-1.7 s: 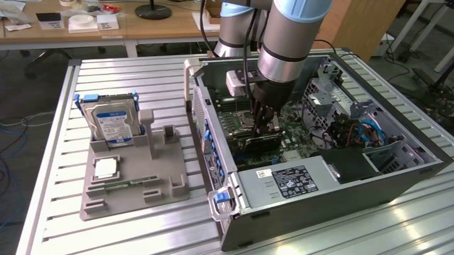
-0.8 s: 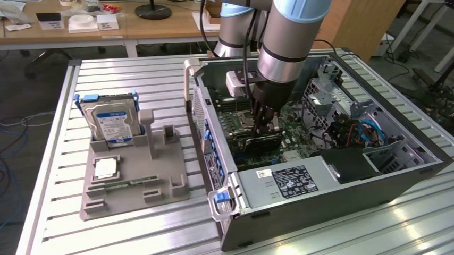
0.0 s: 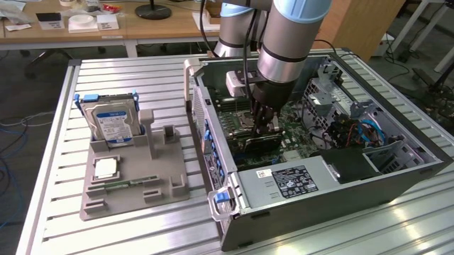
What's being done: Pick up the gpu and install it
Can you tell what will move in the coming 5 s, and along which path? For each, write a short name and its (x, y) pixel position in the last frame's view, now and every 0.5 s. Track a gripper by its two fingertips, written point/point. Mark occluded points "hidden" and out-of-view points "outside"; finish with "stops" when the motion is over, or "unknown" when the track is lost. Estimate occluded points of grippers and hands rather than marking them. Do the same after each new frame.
gripper: (256, 136)/(256, 136) (256, 136)/(256, 136) (256, 136)/(256, 136) (255, 136)/(256, 136) (255, 136)/(256, 136) (256, 135)/(256, 136) (256, 133)/(256, 133) (257, 131)/(257, 131) (258, 129)/(258, 129) (258, 126)/(258, 126) (259, 123)/(259, 123)

